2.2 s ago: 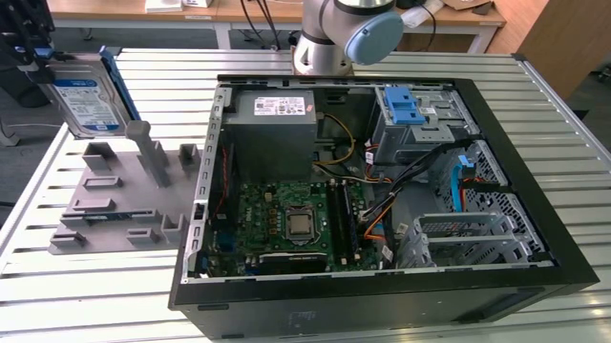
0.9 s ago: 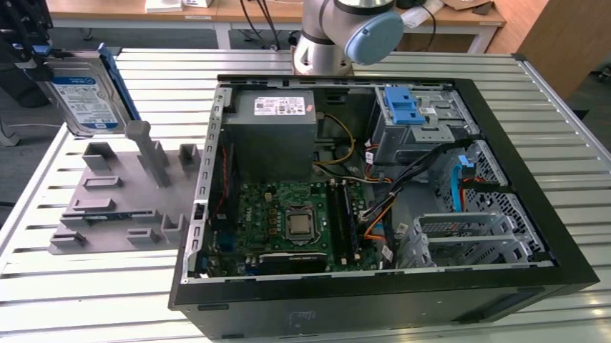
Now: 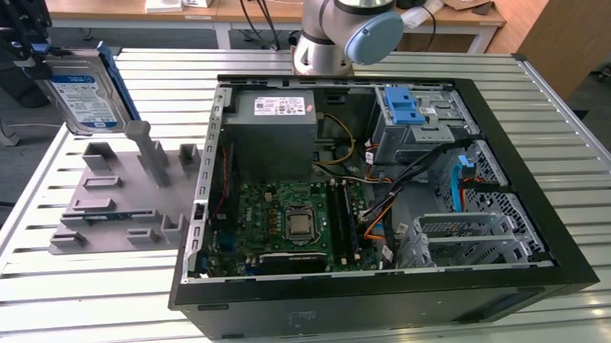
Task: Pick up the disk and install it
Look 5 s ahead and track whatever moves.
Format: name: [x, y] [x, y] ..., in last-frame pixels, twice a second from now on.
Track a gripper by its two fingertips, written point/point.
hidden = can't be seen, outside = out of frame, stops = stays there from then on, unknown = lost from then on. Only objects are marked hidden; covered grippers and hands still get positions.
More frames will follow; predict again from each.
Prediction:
hard drive in blue caddy: [87, 89] [86, 87] [85, 86] [85, 85] [84, 84] [83, 82] [82, 80] [81, 77] [78, 74] [76, 71] [74, 66]
gripper: [52, 67]/[43, 78] [51, 66]/[43, 77] [50, 64]/[42, 76] [49, 63]/[41, 75] [48, 62]/[40, 73] [47, 60]/[38, 71] [46, 58]/[37, 69] [43, 55]/[35, 66] [41, 50]/[32, 61] [38, 46]/[29, 57] [35, 42]/[26, 53]

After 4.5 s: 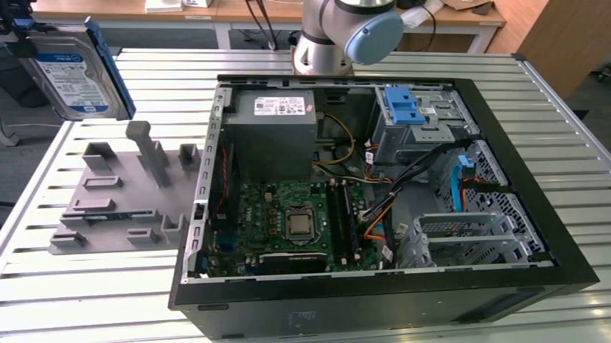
hard drive in blue caddy: [76, 71] [74, 66] [72, 62] [70, 58] [67, 52] [65, 47] [61, 41] [58, 35] [54, 30] [52, 25] [49, 20]
gripper: [38, 46]/[29, 57] [35, 42]/[26, 53] [32, 37]/[23, 49] [29, 33]/[19, 44] [25, 26]/[15, 38] [21, 20]/[10, 31] [17, 13]/[6, 24] [12, 6]/[1, 17] [8, 0]/outside outside outside

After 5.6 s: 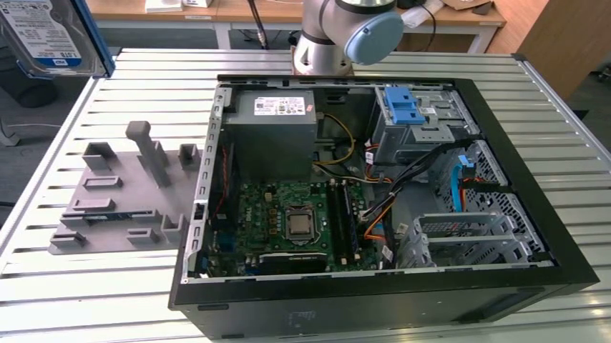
hard drive in blue caddy: [46, 14] [48, 14] [49, 14] [51, 14] [53, 14] [56, 14] [59, 14] [62, 14] [66, 14] [69, 14] [73, 14]

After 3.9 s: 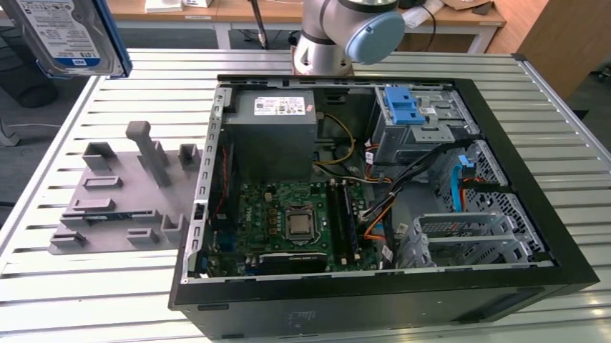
hard drive in blue caddy: [65, 14] [69, 14] [73, 14] [76, 14] [80, 14] [81, 17] [80, 20] [80, 22] [83, 23] [89, 23] [95, 23]

